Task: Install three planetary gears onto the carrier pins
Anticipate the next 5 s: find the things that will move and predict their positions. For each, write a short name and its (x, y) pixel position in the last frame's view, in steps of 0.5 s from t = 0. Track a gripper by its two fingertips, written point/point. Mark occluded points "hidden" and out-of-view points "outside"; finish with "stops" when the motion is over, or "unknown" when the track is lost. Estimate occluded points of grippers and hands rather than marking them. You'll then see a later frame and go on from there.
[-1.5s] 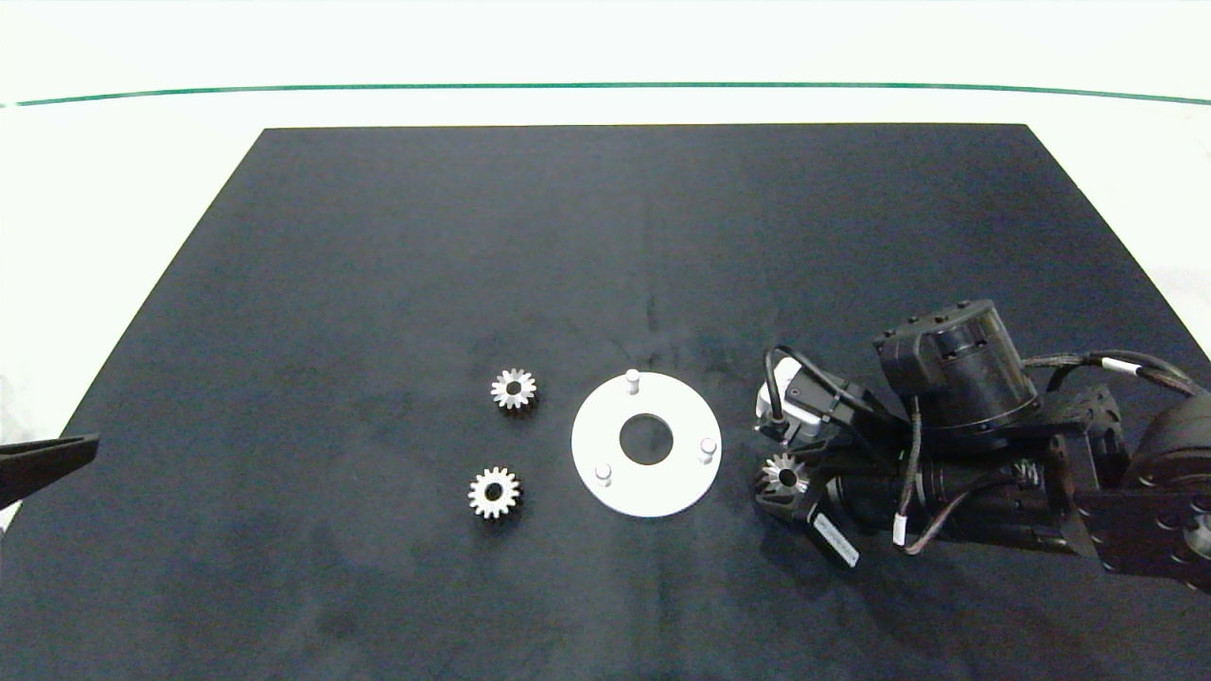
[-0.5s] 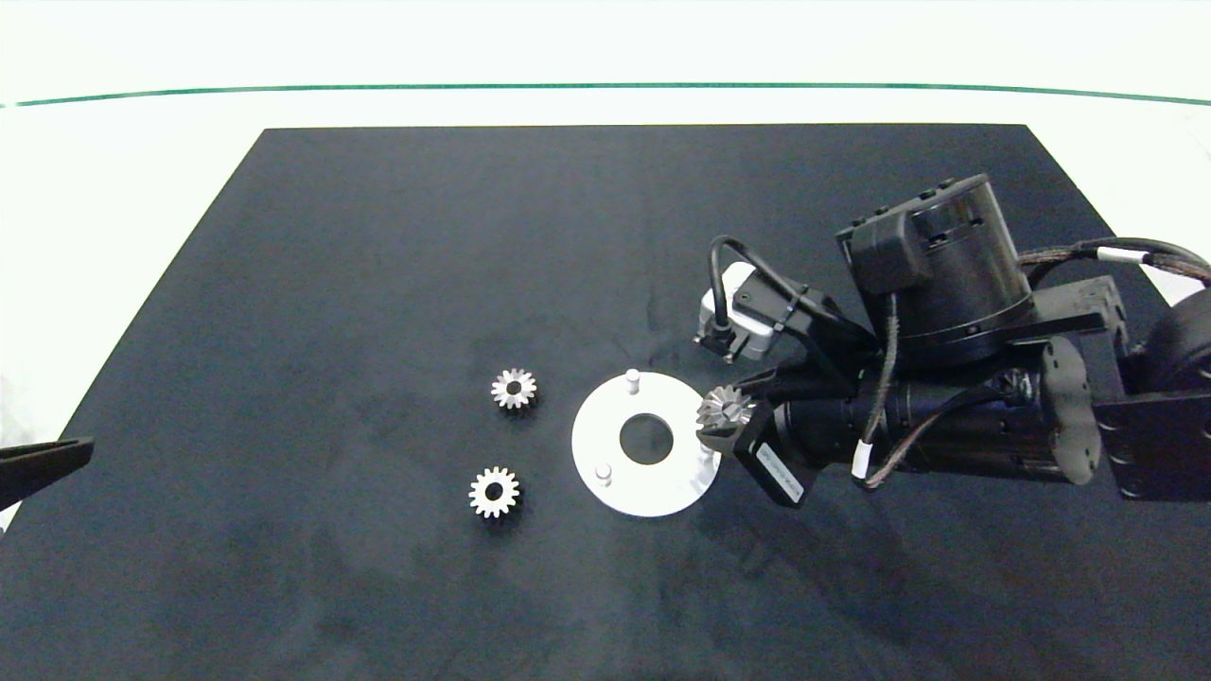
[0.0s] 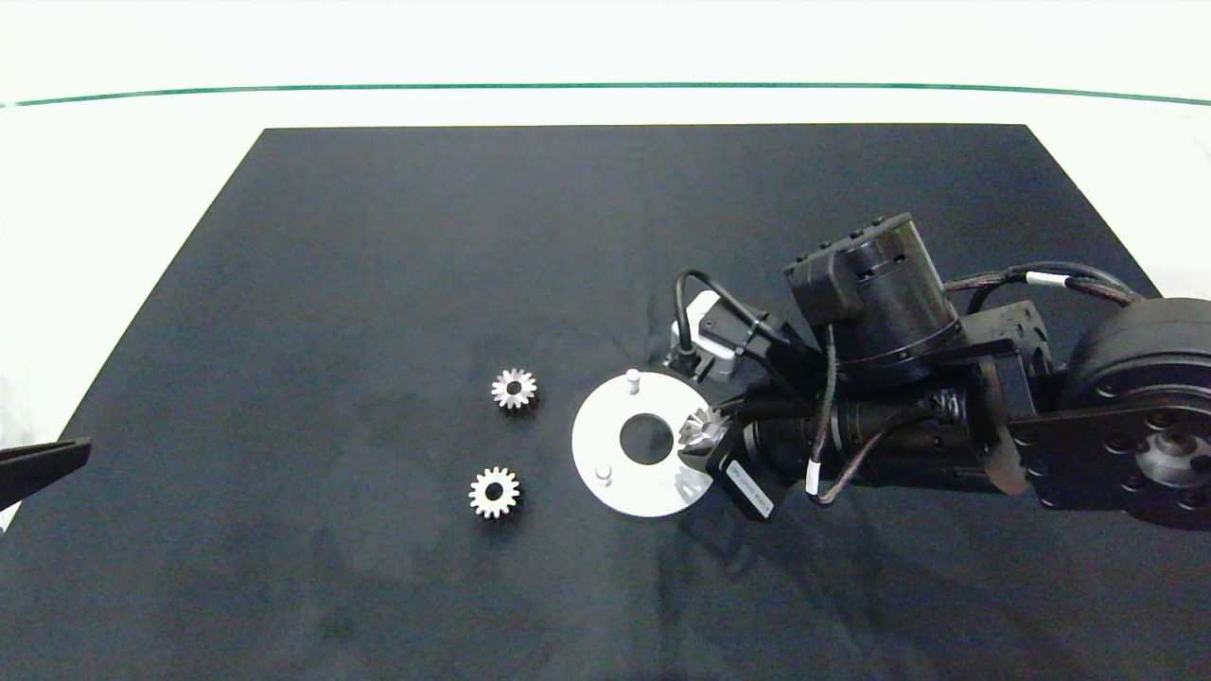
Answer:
robot's left gripper: outside/(77, 448) outside/(69, 456) outside/(67, 458) outside/(66, 458) outside/(67, 460) outside/(67, 461) (13, 394)/(161, 459) (340, 356)/(444, 417) (472, 339)/(558, 397) (472, 350)/(549, 403) (472, 360)/(544, 408)
robot's right gripper: (697, 434)/(712, 414) (698, 438)/(713, 420) (700, 439)/(714, 420) (703, 443)/(717, 424) (693, 458)/(735, 404) (682, 472)/(745, 392) (807, 444)/(893, 364) (1091, 487)/(1209, 390) (1189, 486)/outside stops

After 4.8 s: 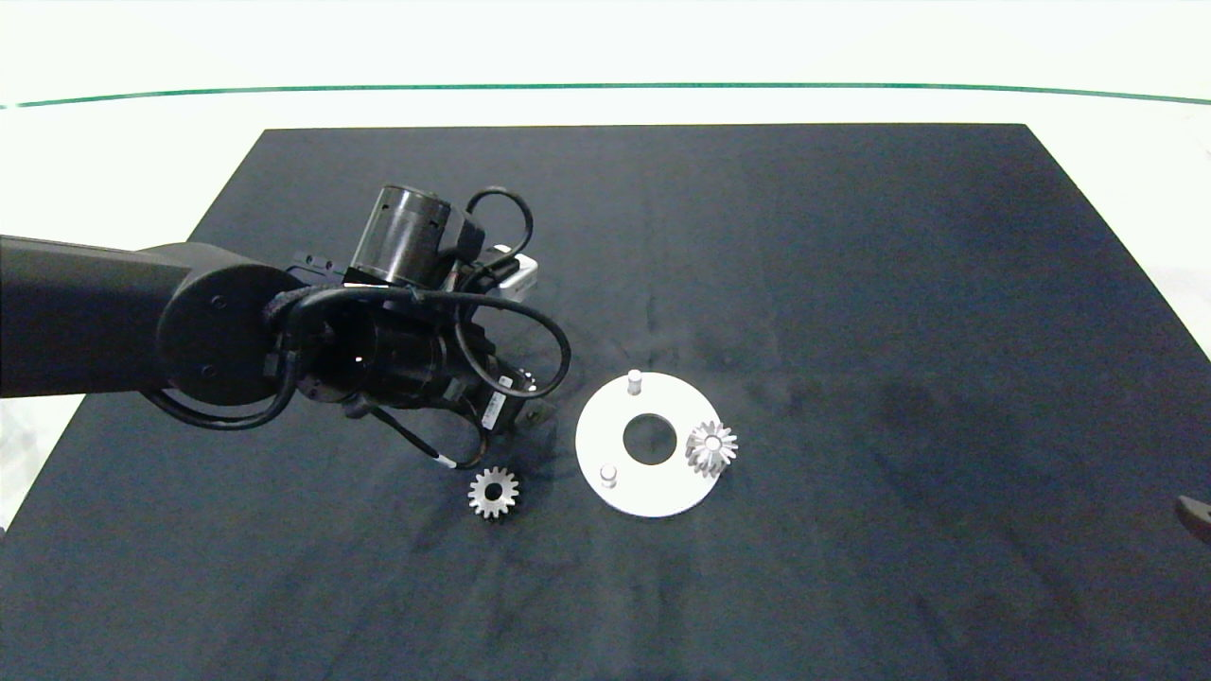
small silver gear: (513, 390) (514, 389) (516, 388) (518, 388) (527, 391) (536, 393) (534, 371) (585, 355) (604, 360) (621, 367) (636, 373)
robot's left gripper: (468, 356)/(545, 406) (476, 366)/(541, 410) (485, 371)/(539, 406) (491, 378)/(533, 405) (502, 383)/(533, 403) (520, 388)/(539, 400) (523, 366)/(534, 373) (570, 345)/(582, 354) (616, 342)/(628, 350) (621, 352)/(632, 361) (628, 363)/(639, 372)

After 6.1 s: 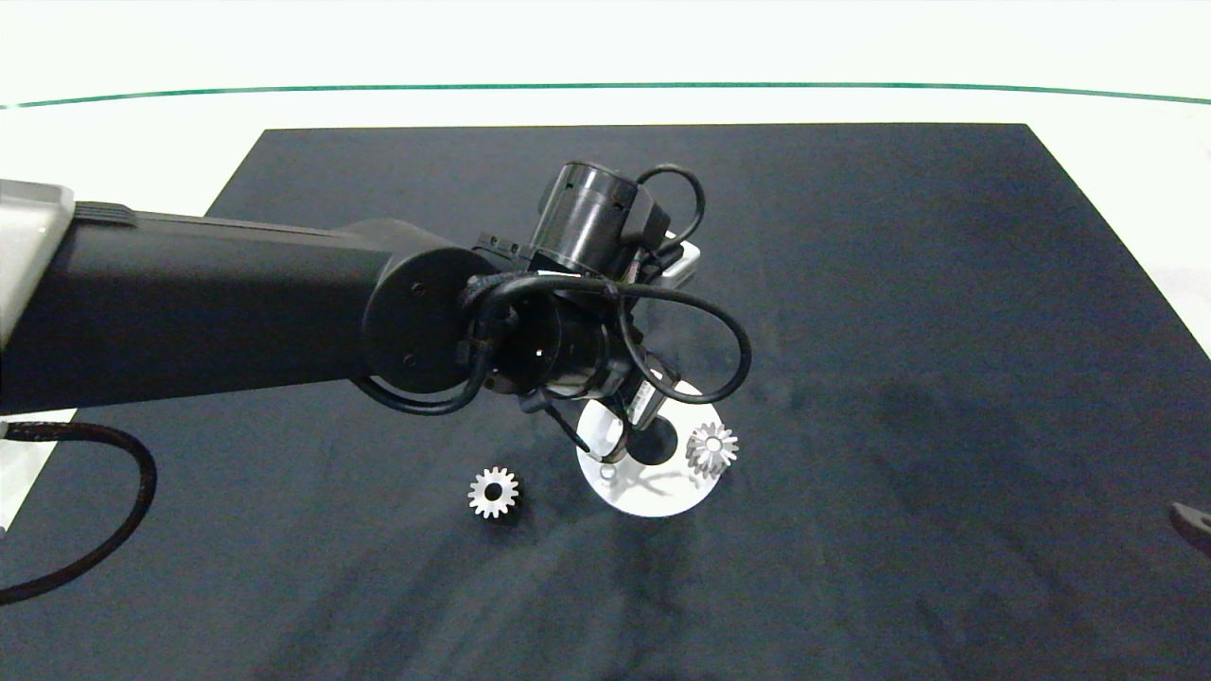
robot's left gripper: (599, 337)/(678, 399) (595, 335)/(677, 395) (463, 369)/(556, 433) (341, 463)/(437, 541) (391, 445)/(480, 520) (419, 461)/(501, 532) (446, 465)/(517, 528) (466, 470)/(524, 520) (478, 478)/(523, 517) (486, 485)/(520, 512) (496, 489)/(517, 506)
robot's right gripper: (1185, 497)/outside (1185, 498)/outside (1195, 501)/outside outside stops

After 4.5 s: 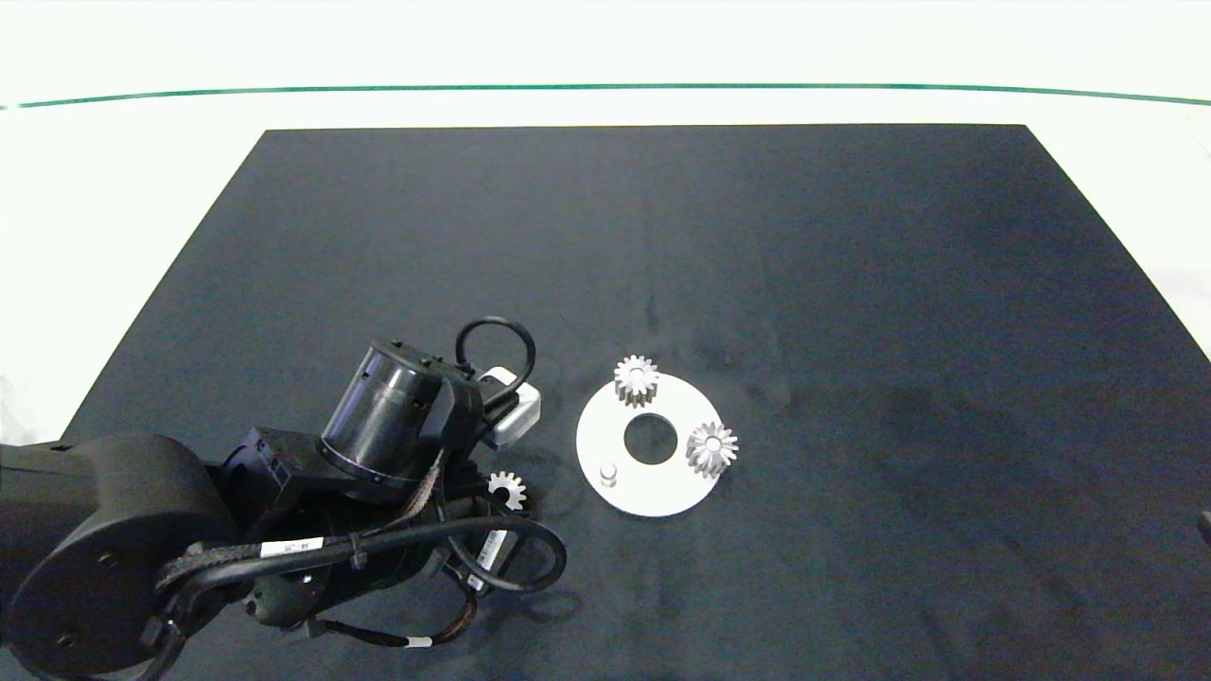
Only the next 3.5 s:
small silver gear: (501, 498) (506, 488) (510, 460) (519, 450) (555, 453) (587, 462) (605, 472) (607, 475)
robot's left gripper: (487, 485)/(520, 512) (498, 488)/(517, 504) (491, 456)/(510, 472) (514, 443)/(534, 462) (550, 449)/(569, 469) (573, 450)/(591, 469) (592, 463)/(610, 483) (596, 457)/(614, 477)

